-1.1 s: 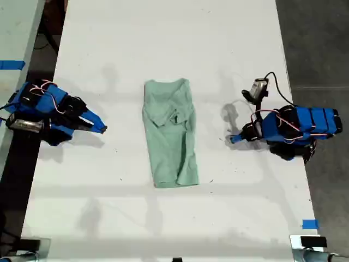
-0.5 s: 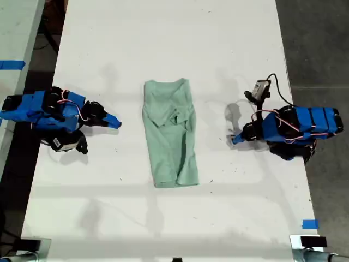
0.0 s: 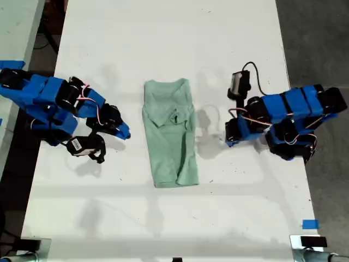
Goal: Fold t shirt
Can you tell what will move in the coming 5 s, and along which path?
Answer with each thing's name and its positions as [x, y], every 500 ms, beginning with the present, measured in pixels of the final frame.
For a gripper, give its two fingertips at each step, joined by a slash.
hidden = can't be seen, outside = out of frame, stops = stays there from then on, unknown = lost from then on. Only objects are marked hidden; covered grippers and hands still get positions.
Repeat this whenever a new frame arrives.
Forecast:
mint green t-shirt: [171, 133] [171, 133] [171, 133] [171, 133] [170, 133] [170, 133] [170, 134] [169, 128] [168, 112] [164, 101] [160, 93]
robot's left gripper: [129, 139]/[129, 139] [154, 159]/[160, 159] [152, 163]/[162, 164] [151, 164]/[161, 165] [155, 168]/[161, 168] [157, 169]/[158, 169] [157, 169]/[158, 169] [163, 163]/[163, 163] [157, 114]/[157, 114] [142, 94]/[142, 94] [141, 80]/[142, 79]
robot's right gripper: [230, 144]/[230, 144] [204, 164]/[194, 166] [200, 170]/[188, 173] [199, 171]/[188, 174] [198, 173]/[188, 175] [199, 173]/[189, 175] [198, 174]/[197, 174] [189, 157]/[188, 158] [181, 113]/[180, 113] [178, 83]/[178, 83] [174, 76]/[173, 76]

